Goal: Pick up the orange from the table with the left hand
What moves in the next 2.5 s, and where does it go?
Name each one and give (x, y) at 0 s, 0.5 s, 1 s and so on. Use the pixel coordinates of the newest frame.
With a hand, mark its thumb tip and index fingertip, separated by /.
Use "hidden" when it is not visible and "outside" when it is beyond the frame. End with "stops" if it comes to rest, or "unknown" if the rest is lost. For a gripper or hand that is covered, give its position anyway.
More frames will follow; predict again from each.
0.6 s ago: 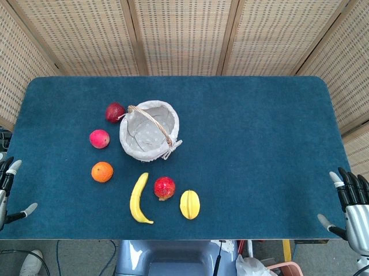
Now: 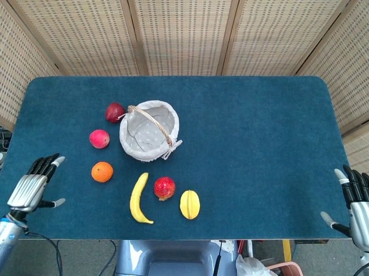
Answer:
orange: (102, 172) (102, 172) (94, 158) (102, 139) (138, 132) (153, 135)
left robot hand: (64, 200)/(64, 158) (97, 187)/(105, 150) (94, 172)/(98, 141) (103, 153)/(105, 126) (117, 146)/(117, 110) (103, 146)/(95, 101)

